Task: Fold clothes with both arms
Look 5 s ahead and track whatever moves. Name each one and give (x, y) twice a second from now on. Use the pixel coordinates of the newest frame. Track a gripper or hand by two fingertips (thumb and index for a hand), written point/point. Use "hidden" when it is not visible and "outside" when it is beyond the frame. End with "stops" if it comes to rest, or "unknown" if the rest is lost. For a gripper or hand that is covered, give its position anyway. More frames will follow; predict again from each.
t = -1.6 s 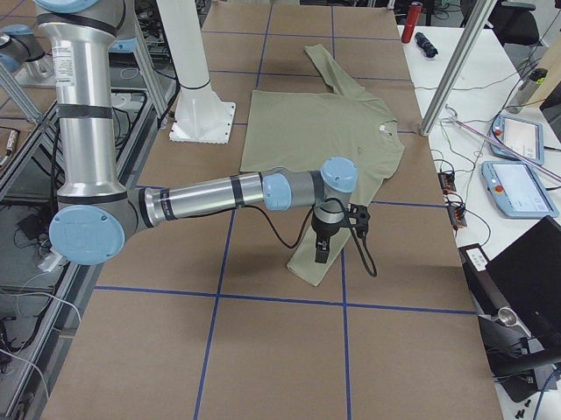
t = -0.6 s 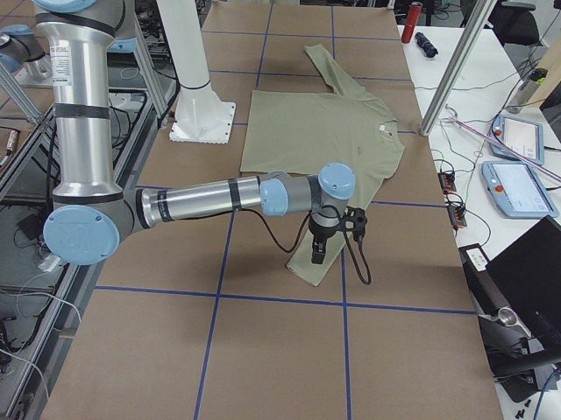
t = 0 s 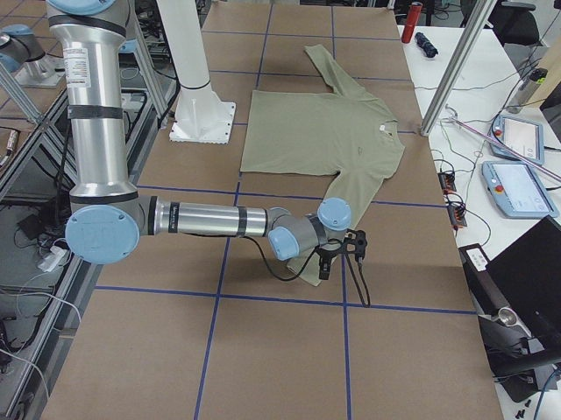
olive green long-sleeve shirt: (326, 144) (326, 144) (326, 144) (326, 144) (326, 144) (325, 141) (324, 137) (323, 133) (321, 130) stops
robot's right gripper: (325, 249)/(323, 274) (322, 261)/(317, 285) (318, 270)/(312, 293) (315, 278)/(311, 292) (316, 279)/(315, 279) (322, 245)/(322, 245) (331, 182)/(331, 183) (339, 111)/(338, 111) (339, 79)/(339, 79) (336, 75)/(336, 76) (338, 74)/(338, 74)

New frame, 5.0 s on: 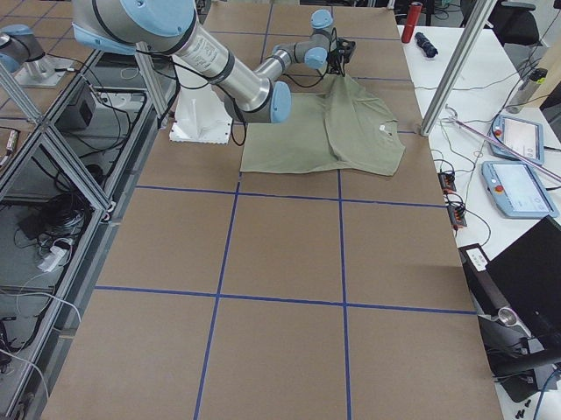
robot's left gripper: outside/(328, 2) outside/(328, 2) (332, 0)/(328, 6) (329, 19)/(327, 24) (323, 31)/(322, 37) (320, 37)/(319, 42) (320, 41)/(319, 46) (319, 44)/(318, 48) (318, 45)/(318, 48) (319, 47)/(319, 47) (321, 44)/(321, 44)
robot's right gripper: (338, 73)/(338, 74) (343, 72)/(342, 74) (345, 58)/(339, 73) (352, 73)/(343, 90) (357, 95)/(348, 115) (358, 102)/(349, 122) (357, 106)/(348, 125) (356, 106)/(348, 126) (356, 110)/(347, 129) (355, 114)/(348, 134) (351, 136)/(345, 157)

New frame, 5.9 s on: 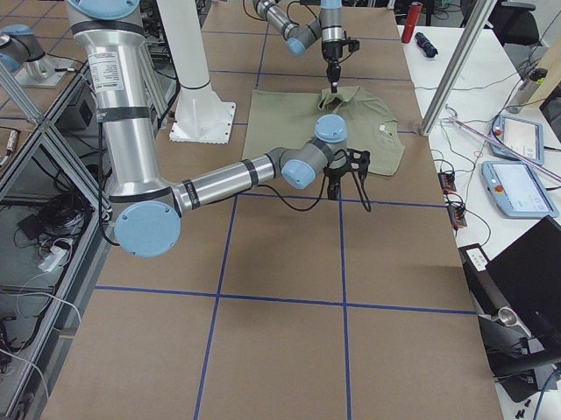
robot's left gripper: (334, 88)/(334, 88) (346, 122)/(346, 122) (349, 139)/(349, 139) (341, 145)/(344, 145) (337, 136)/(343, 135) (316, 108)/(320, 107) (304, 92)/(306, 92) (301, 87)/(304, 87) stops
robot's right gripper: (340, 175)/(336, 197) (338, 176)/(334, 198) (337, 177)/(332, 199) (337, 177)/(332, 200) (337, 171)/(332, 193) (324, 155)/(316, 175) (286, 145)/(275, 162) (264, 149)/(252, 165) (255, 158)/(243, 172) (251, 164)/(240, 177) (249, 164)/(239, 175)

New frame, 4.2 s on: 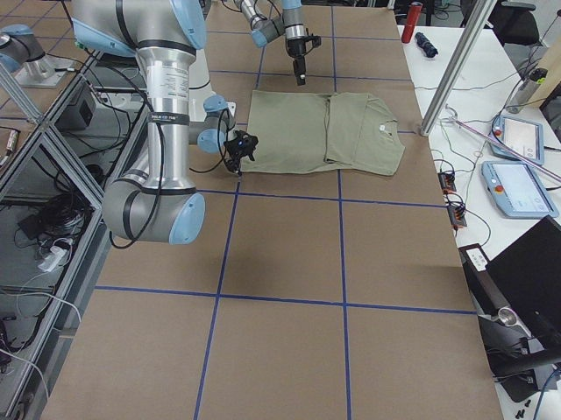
robot's left gripper: (301, 87)/(304, 86) (301, 87)/(304, 86) (301, 87)/(304, 86) (301, 87)/(304, 86) (302, 86)/(304, 86) (302, 86)/(304, 85) (296, 81)/(300, 81) (269, 84)/(273, 89) (255, 87)/(259, 92) (253, 88)/(257, 93) (253, 91)/(256, 95)
robot's right gripper: (253, 161)/(241, 174) (250, 165)/(239, 177) (249, 164)/(240, 174) (249, 164)/(240, 174) (247, 167)/(241, 173) (242, 167)/(241, 168) (241, 161)/(240, 161) stops

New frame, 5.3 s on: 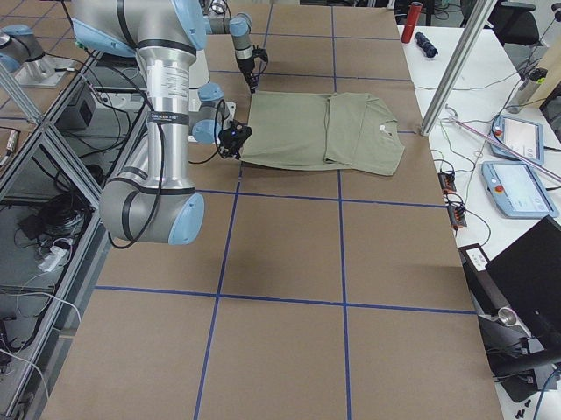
olive green long-sleeve shirt: (321, 132) (317, 130) (305, 126) (315, 128) (325, 130) (330, 131) (332, 131) stops
robot's left gripper: (254, 93)/(254, 94) (253, 88)/(253, 88) (237, 76)/(238, 76) (246, 58)/(247, 58) (278, 59)/(278, 59) (317, 67)/(317, 67) (341, 78)/(341, 79) (353, 86)/(353, 86) stops
robot's right gripper: (239, 158)/(238, 159) (235, 154)/(235, 154) (219, 139)/(219, 140) (234, 126)/(234, 127) (270, 123)/(270, 124) (312, 139)/(312, 139) (346, 157)/(346, 157) (360, 167)/(360, 167) (364, 168)/(364, 169) (366, 165)/(366, 165) (369, 161)/(366, 166)

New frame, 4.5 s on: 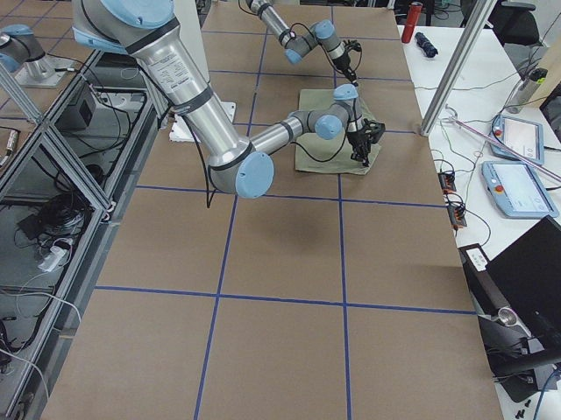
human hand: outside outside outside outside (124, 104)/(124, 111) (102, 190)/(111, 194) (80, 279)/(98, 280) (59, 363)/(86, 361) (57, 373)/(86, 363) outside outside
robot's left gripper: (356, 86)/(356, 87) (356, 85)/(357, 87) (356, 80)/(358, 82) (353, 78)/(355, 79) (353, 77)/(355, 78) (353, 76)/(355, 78) stops
robot's right gripper: (366, 165)/(366, 165) (369, 161)/(366, 166) (351, 149)/(345, 160) (314, 155)/(305, 167) (303, 163)/(292, 174) (300, 166)/(292, 174) (297, 168)/(297, 168) (298, 165)/(298, 165) (301, 162)/(294, 170) (303, 163)/(293, 173) (302, 166)/(293, 175)

